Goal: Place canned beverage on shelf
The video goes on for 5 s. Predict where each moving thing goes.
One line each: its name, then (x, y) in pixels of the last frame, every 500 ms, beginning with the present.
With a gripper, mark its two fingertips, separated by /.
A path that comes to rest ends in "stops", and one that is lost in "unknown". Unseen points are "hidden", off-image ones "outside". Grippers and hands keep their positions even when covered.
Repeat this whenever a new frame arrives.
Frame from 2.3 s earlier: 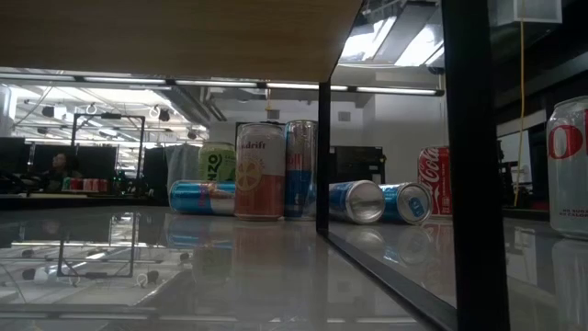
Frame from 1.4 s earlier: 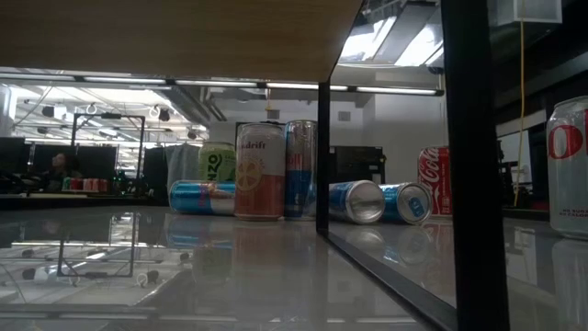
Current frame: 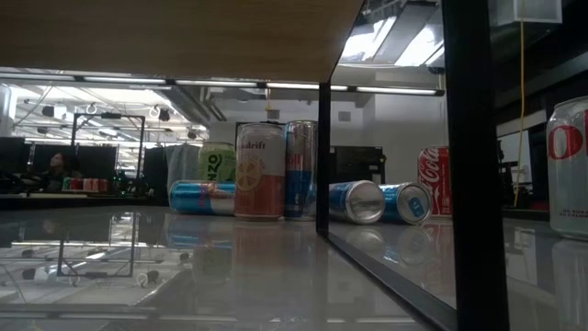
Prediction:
silver Diet Coke can: (582, 167) (582, 167) (582, 167) (582, 167) (579, 167) (575, 167) (568, 167) stops

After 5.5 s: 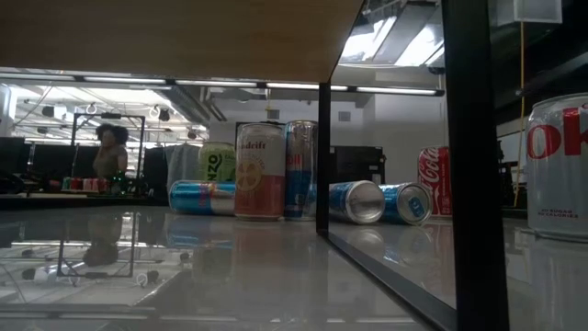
blue and silver Red Bull can: hidden hidden (580, 78) (571, 62) (558, 37) hidden hidden hidden hidden hidden hidden
right gripper: outside outside (573, 62)/(583, 88) (556, 43)/(573, 73) (538, 16)/(560, 48) outside outside outside outside outside outside

